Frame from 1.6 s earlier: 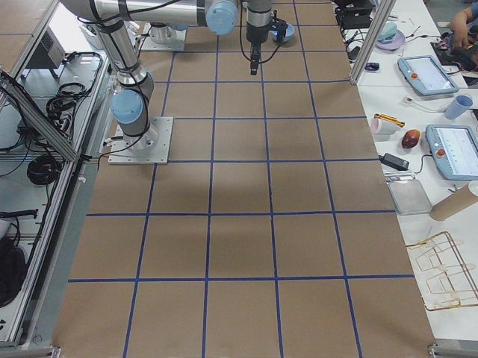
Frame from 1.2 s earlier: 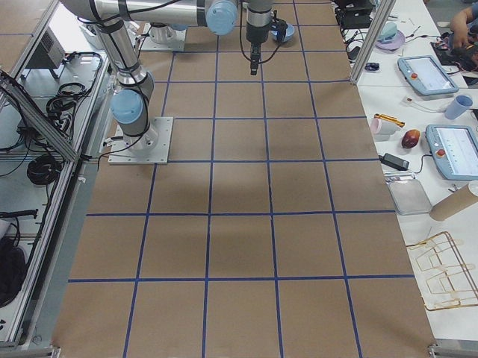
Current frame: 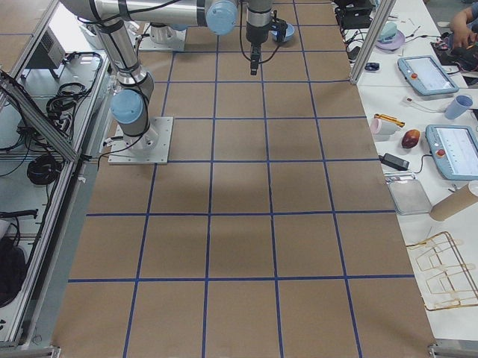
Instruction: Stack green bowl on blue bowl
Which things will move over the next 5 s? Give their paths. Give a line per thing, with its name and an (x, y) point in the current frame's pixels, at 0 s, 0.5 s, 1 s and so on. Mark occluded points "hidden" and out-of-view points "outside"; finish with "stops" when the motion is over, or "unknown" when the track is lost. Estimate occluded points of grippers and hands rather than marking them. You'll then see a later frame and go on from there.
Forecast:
green bowl: hidden hidden (277, 1) (280, 3) (285, 7) (287, 12) (285, 19) (283, 26) stops

